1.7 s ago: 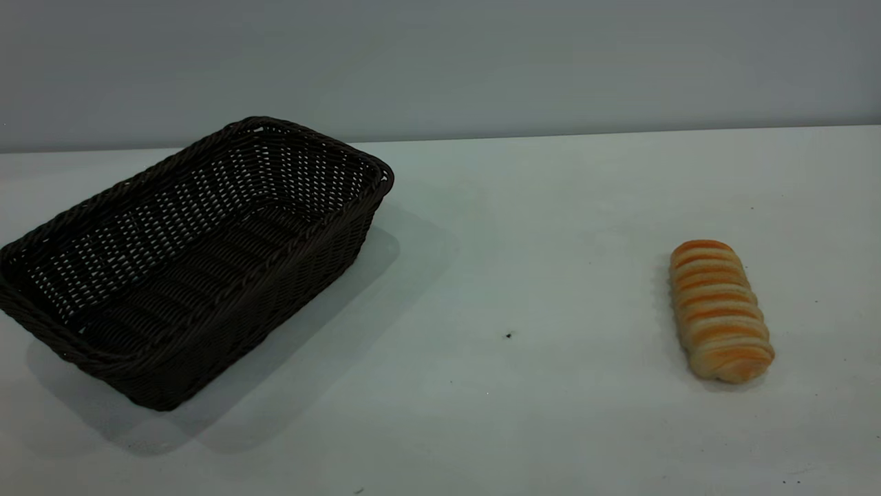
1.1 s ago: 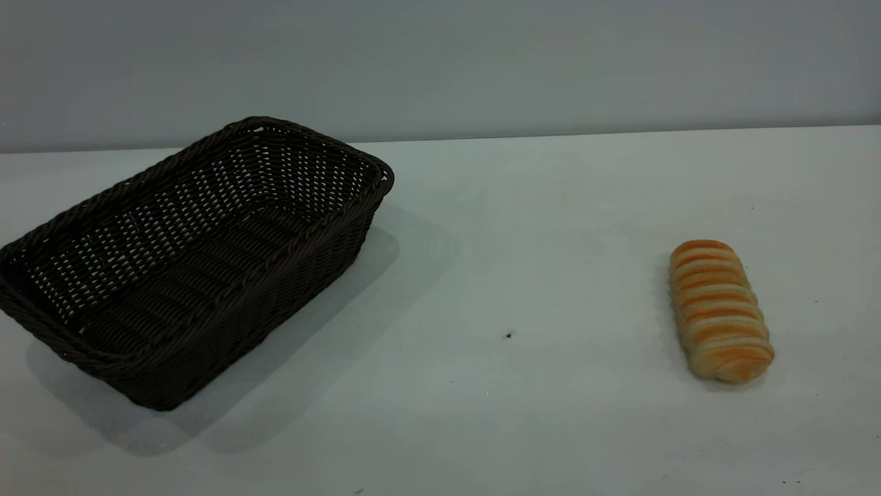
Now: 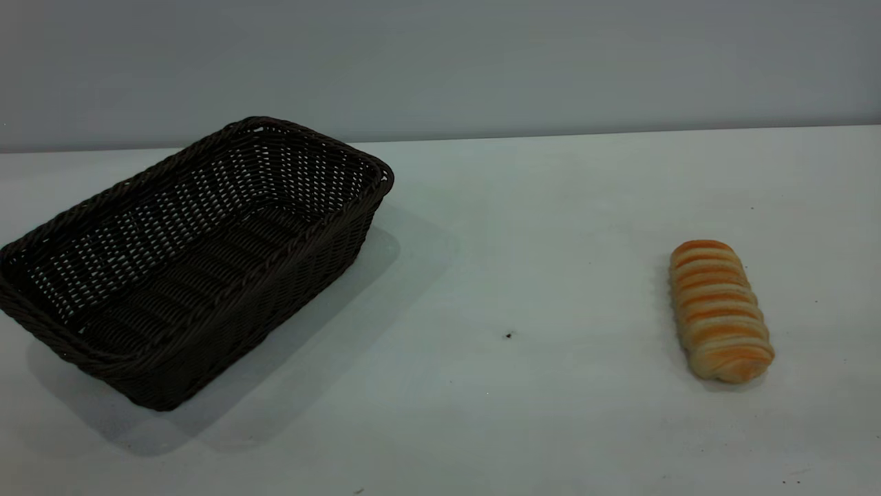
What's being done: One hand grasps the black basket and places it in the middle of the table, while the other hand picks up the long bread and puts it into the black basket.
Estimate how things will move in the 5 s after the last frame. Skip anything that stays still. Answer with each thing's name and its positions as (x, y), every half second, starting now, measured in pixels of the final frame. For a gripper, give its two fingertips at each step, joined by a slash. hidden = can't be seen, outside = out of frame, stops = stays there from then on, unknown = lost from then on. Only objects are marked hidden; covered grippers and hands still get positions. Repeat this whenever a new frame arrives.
black wicker basket: (194, 262) (194, 262) (194, 262) (194, 262) (194, 262) (198, 260) (208, 256) (260, 242) (339, 234) (390, 257) (392, 264)
robot's left gripper: outside outside outside/(14, 217) outside/(28, 241) outside/(23, 249) outside/(57, 279) (63, 358)/(113, 331) (112, 321)/(127, 311) (188, 238)/(202, 234) (249, 273)/(261, 269) (244, 269)/(270, 260)

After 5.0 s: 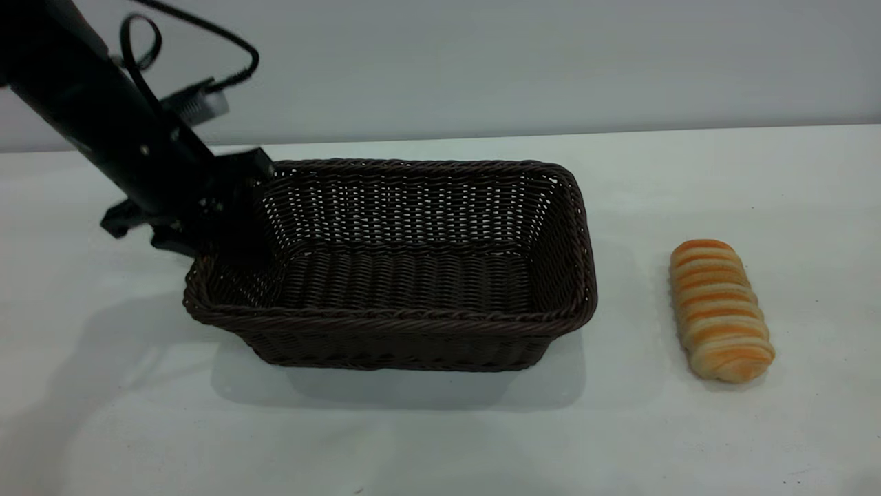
long ridged bread: (721, 311) (721, 311) (721, 311) (721, 311) (708, 225) (532, 181) (489, 251) (498, 285) stops
robot's left gripper: (240, 264)/(272, 254) (106, 147)/(171, 141) outside outside outside outside outside outside outside outside outside
robot's right gripper: outside outside (787, 253)/(833, 251) (712, 320)/(748, 316) (721, 271)/(724, 271) (517, 156)/(521, 156) (467, 180)/(499, 174) (808, 68)/(853, 54) outside outside outside

